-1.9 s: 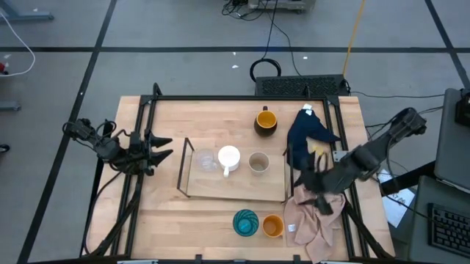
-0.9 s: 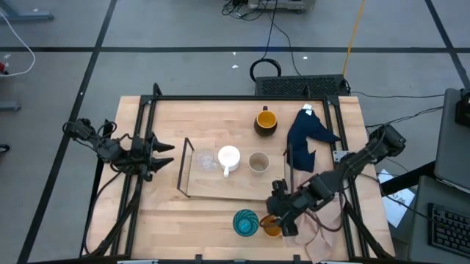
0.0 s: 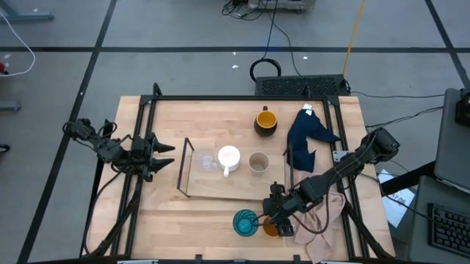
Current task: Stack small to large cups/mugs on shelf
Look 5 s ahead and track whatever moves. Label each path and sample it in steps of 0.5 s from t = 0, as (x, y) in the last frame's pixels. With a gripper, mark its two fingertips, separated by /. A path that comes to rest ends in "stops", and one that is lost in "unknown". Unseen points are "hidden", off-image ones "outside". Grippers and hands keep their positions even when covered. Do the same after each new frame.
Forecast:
orange cup: (272, 225) (272, 225) (278, 227) (283, 230) (283, 229) (279, 224) (253, 178) (236, 172) (221, 174) (216, 184) (215, 186)
robot's right gripper: (270, 224)/(268, 211) (270, 223)/(269, 215) (273, 224)/(273, 223) (280, 219)/(280, 219) (278, 218)/(278, 218) (275, 213)/(275, 213) (256, 168)/(256, 168) (229, 155)/(229, 155) (219, 164)/(219, 164) (210, 172)/(210, 172) (211, 175)/(211, 175)

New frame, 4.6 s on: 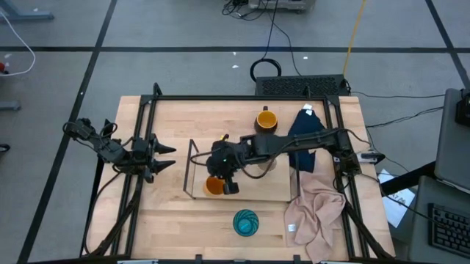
robot's right gripper: (211, 174)/(211, 174) (213, 176)/(213, 176) (215, 176)/(215, 176) (216, 176)/(216, 175) (214, 176)/(214, 175) (214, 176)/(213, 172) (213, 174)/(213, 169) (213, 175)/(213, 170) (209, 163)/(208, 158) (252, 138)/(252, 132) (283, 147)/(284, 142)

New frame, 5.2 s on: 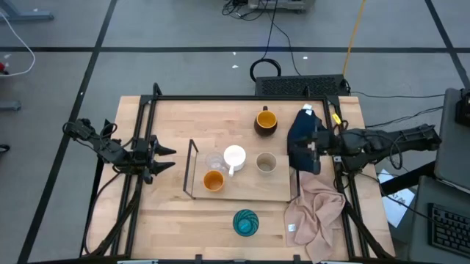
black mug with yellow interior: (265, 122) (265, 122) (265, 122) (265, 122) (265, 122) (265, 122) (265, 122) (266, 126) (267, 125) (266, 124) (267, 135)
robot's left gripper: (176, 152)/(175, 163) (173, 139)/(175, 150) stops
robot's right gripper: (289, 147)/(290, 143) (287, 137)/(288, 133) (276, 107)/(281, 98) (271, 106)/(274, 100) (268, 118)/(270, 113) (268, 116)/(270, 110) (269, 118)/(272, 113) (267, 120)/(269, 116) (269, 118)/(269, 118) (266, 98)/(266, 97) (271, 120)/(271, 119)

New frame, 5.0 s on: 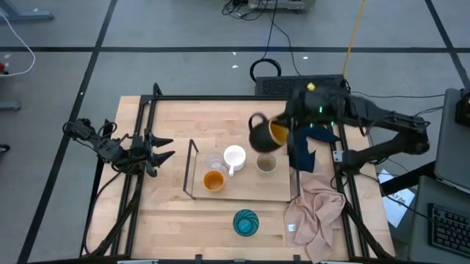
black mug with yellow interior: (267, 135) (261, 170) (258, 180) (254, 187) (249, 189) (247, 186) (246, 186) (245, 185) (243, 186) stops
robot's right gripper: (271, 120)/(271, 119) (261, 156)/(261, 156) (255, 162)/(254, 161) (250, 174)/(250, 174) (244, 176)/(243, 176) (240, 175)/(239, 175) (238, 177)/(237, 176) (238, 175)/(238, 174) (237, 176)/(236, 174) (238, 172)/(236, 168) (242, 162)/(240, 156)

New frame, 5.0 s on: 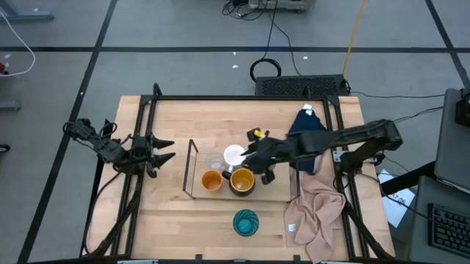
teal ribbed glass: (245, 222) (245, 222) (245, 222) (245, 222) (245, 222) (245, 222) (245, 222) (245, 222) (244, 222) (240, 225) (236, 229)
robot's left gripper: (174, 143)/(175, 153) (175, 143)/(175, 154) (174, 143)/(175, 154) (189, 151)/(189, 165) (226, 177)/(222, 194) (244, 197)/(243, 211) (244, 209)/(243, 222) (240, 206)/(240, 219) (241, 210)/(241, 222) (242, 213)/(241, 221) (241, 217)/(241, 218)
robot's right gripper: (242, 162)/(240, 156) (289, 160)/(287, 153) (310, 168)/(307, 161) (302, 172)/(300, 165) stops

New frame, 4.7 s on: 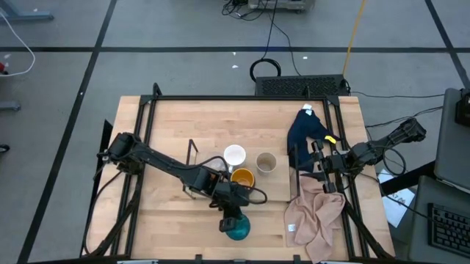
teal ribbed glass: (237, 227) (235, 231) (242, 221) (253, 199) (260, 184) (263, 183) (266, 182) stops
robot's left gripper: (242, 214)/(242, 219) (241, 218)/(241, 219) (248, 208)/(248, 208) (259, 172)/(259, 172) (266, 170)/(266, 170) (269, 167)/(269, 167) stops
robot's right gripper: (300, 175)/(298, 168) (300, 175)/(298, 168) (301, 177)/(299, 171) (302, 177)/(299, 170) (305, 167)/(304, 160) stops

